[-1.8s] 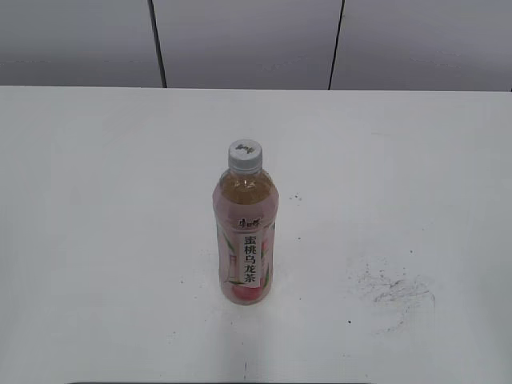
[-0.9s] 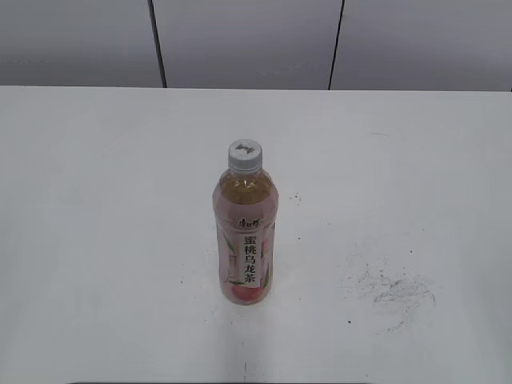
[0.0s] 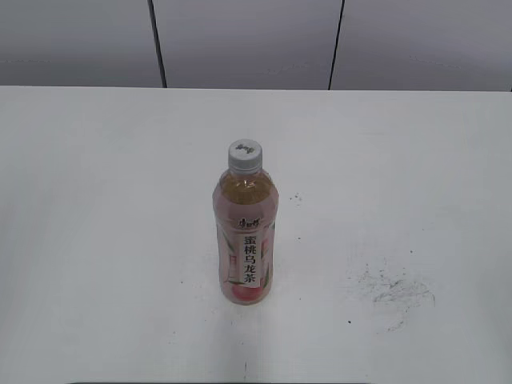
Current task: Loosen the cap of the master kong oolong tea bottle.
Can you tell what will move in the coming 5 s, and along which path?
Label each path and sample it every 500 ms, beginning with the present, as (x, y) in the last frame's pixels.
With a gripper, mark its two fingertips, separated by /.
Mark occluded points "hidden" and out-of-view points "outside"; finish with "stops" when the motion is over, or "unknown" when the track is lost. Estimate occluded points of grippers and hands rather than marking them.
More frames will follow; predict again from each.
robot's left gripper: outside outside (8, 11)/(53, 15) (39, 67)/(79, 66) (113, 129)/(143, 146) (149, 165)/(171, 197) (178, 167)/(200, 206) (233, 166)/(254, 204) (251, 176)/(271, 210) (270, 180)/(291, 216) (267, 175)/(286, 203)

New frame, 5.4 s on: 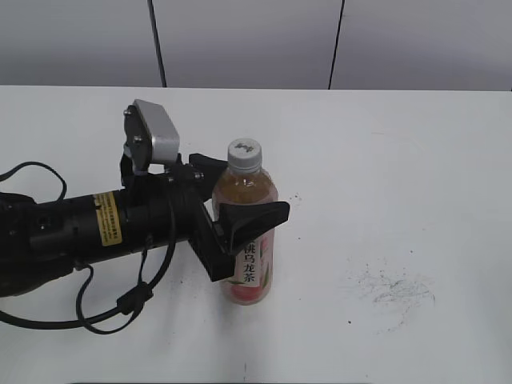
robot's right gripper: outside outside outside outside outside (451, 99)/(483, 82) (292, 90)/(337, 67) (222, 115)/(272, 103) (219, 149)/(265, 135) (216, 157)/(260, 144) (219, 166)/(259, 154)

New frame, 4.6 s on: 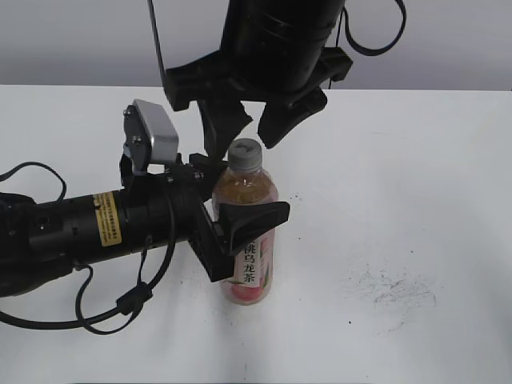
robot's right gripper: (216, 157)/(259, 144) (223, 175)/(262, 163) (227, 174)/(265, 161) (221, 161)/(260, 149) (225, 163)/(264, 151) (227, 168)/(262, 157) (234, 169)/(256, 156) (242, 171)/(244, 149) (248, 171)/(235, 149) (239, 185)/(237, 145) (224, 177)/(250, 156)

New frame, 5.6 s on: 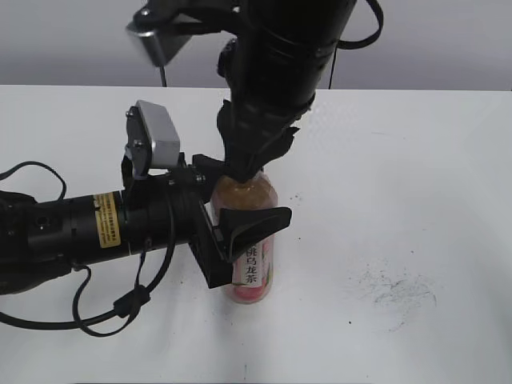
robot's right gripper: (241, 176)/(247, 154) (255, 173)/(230, 156) (252, 191)/(226, 149) (223, 184)/(252, 157) (239, 178)/(247, 157) (255, 178)/(228, 164) (256, 194)/(225, 152) (227, 185)/(260, 155) (238, 179)/(250, 159) (257, 177)/(229, 166) (261, 188)/(222, 156)

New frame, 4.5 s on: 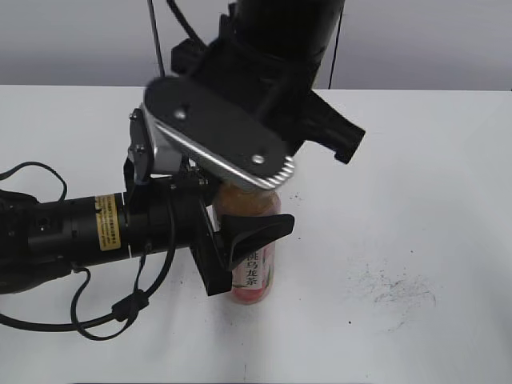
robot's right gripper: (257, 178)/(229, 165) (261, 185)/(222, 157) (231, 184)/(265, 148) (240, 179)/(250, 156) (256, 175)/(227, 167) (249, 189)/(208, 150) (227, 166)/(271, 137) (220, 172)/(248, 156) (216, 176)/(251, 154) (234, 178)/(255, 162) (254, 179)/(238, 156)

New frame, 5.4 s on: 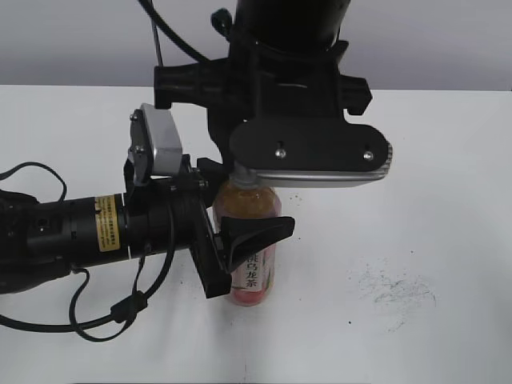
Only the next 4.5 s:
white bottle cap: (246, 166) (246, 164) (246, 165) (246, 165) hidden hidden (246, 163) (246, 163) (246, 163) (256, 139)
robot's right gripper: (256, 167)/(226, 168) (255, 197)/(231, 142) (229, 178)/(264, 153) (246, 180)/(244, 155) (256, 171)/(226, 168) (243, 199)/(241, 141) (237, 175)/(266, 148) (255, 176)/(242, 152) (259, 160)/(229, 159) (263, 136)/(234, 141)

